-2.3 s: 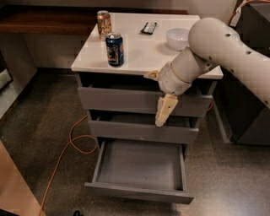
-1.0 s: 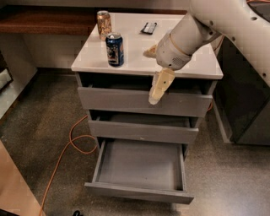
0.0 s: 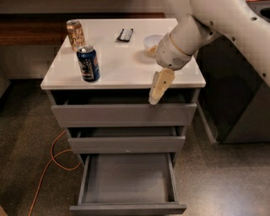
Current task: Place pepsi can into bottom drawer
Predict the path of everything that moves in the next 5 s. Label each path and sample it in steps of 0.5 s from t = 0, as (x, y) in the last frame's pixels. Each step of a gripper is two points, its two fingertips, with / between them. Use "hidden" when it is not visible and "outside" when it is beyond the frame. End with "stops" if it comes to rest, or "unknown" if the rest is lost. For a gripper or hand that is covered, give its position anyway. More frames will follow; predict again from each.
robot gripper: (152, 103)/(145, 54) (146, 99)/(140, 52) (136, 93)/(133, 49) (124, 85)/(124, 44) (115, 79)/(118, 41) (108, 75)/(113, 39) (100, 72)/(106, 35) (91, 70)/(95, 34) (84, 67)/(88, 40) (81, 64)/(83, 45) (81, 63)/(82, 43)

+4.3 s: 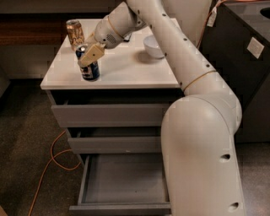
blue Pepsi can: (88, 62) (88, 61) (87, 59) (90, 65) (88, 70) (92, 84) (100, 100) (109, 112) (115, 121) (120, 128) (124, 134)
robot gripper: (81, 64)/(84, 46) (81, 63)/(82, 44) (81, 62)/(81, 42) (84, 67)/(85, 47) (82, 73)/(82, 51) (86, 88)/(85, 65) (94, 107)/(92, 83) (103, 119)/(100, 95) (109, 128)/(107, 104) (114, 135)/(112, 112) (118, 141)/(118, 118)

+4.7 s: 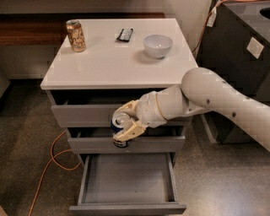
blue Pepsi can: (121, 130) (126, 135) (130, 140) (135, 145) (140, 150) (144, 155) (147, 159) (148, 161) (148, 163) (146, 166) (143, 169)
robot gripper: (115, 138)/(114, 114) (119, 143)/(119, 120) (124, 148)/(124, 125) (128, 153)/(129, 130) (133, 157)/(134, 135) (137, 161)/(139, 140) (140, 165)/(143, 145) (142, 167)/(144, 148) (142, 169)/(144, 151) (140, 171)/(143, 154) (137, 173)/(140, 157)

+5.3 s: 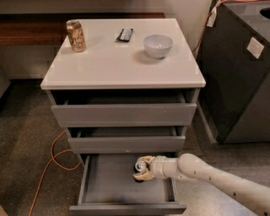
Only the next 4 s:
blue Pepsi can: (140, 172) (140, 176) (140, 181) (140, 182) (140, 183) (140, 182) (141, 181) (141, 179) (141, 177)
robot gripper: (134, 176)/(138, 160) (133, 180)/(137, 164) (133, 184)/(137, 169) (134, 186)/(138, 171) (135, 186)/(139, 173) (135, 186)/(139, 172) (135, 184)/(139, 170) (135, 182)/(139, 169) (135, 181)/(139, 168)

